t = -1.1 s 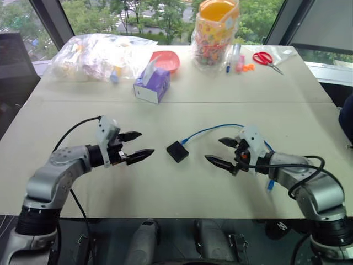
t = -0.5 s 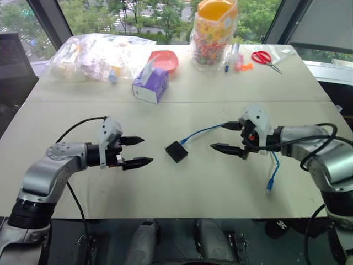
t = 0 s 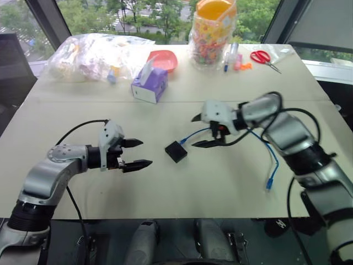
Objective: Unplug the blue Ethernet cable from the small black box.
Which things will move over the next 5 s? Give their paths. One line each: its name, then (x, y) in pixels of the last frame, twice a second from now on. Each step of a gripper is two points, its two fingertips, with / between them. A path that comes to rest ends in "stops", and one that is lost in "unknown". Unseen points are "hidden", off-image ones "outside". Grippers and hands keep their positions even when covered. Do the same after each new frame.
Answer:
small black box: (176, 152) (173, 152) (168, 152) (168, 133) (173, 108) (170, 113) (165, 121) (158, 133) stops
blue Ethernet cable: (243, 128) (241, 129) (238, 129) (241, 127) (246, 125) (246, 126) (244, 128) (237, 133) (236, 134) (236, 134) (245, 136)
left gripper: (143, 142)/(153, 162) (136, 143)/(147, 162) (133, 140)/(145, 160) (139, 131)/(150, 150) (152, 122)/(161, 137) (161, 120)/(168, 131) (167, 121)/(172, 129) (160, 132)/(164, 141) stops
right gripper: (191, 121)/(191, 145) (173, 127)/(180, 148) (169, 133)/(175, 147) (175, 124)/(176, 128) (183, 101)/(183, 105) (180, 105)/(180, 110) (178, 107)/(177, 118) (177, 104)/(174, 134) (174, 123)/(171, 134) (171, 126)/(168, 136) (178, 130)/(176, 133)

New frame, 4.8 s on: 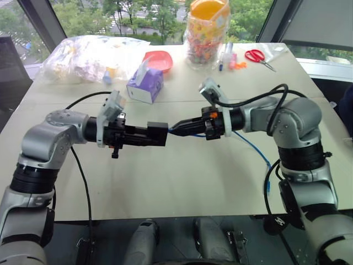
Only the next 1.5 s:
small black box: (157, 134) (153, 134) (162, 120) (172, 127)
blue Ethernet cable: (237, 134) (257, 139) (275, 135) (275, 138)
left gripper: (159, 132)/(163, 142) (156, 132)/(160, 142) (163, 119)/(168, 126) (172, 127)/(177, 132)
right gripper: (171, 129)/(169, 132) (189, 132)/(188, 136) (215, 112)/(213, 113) (224, 116)/(209, 124)

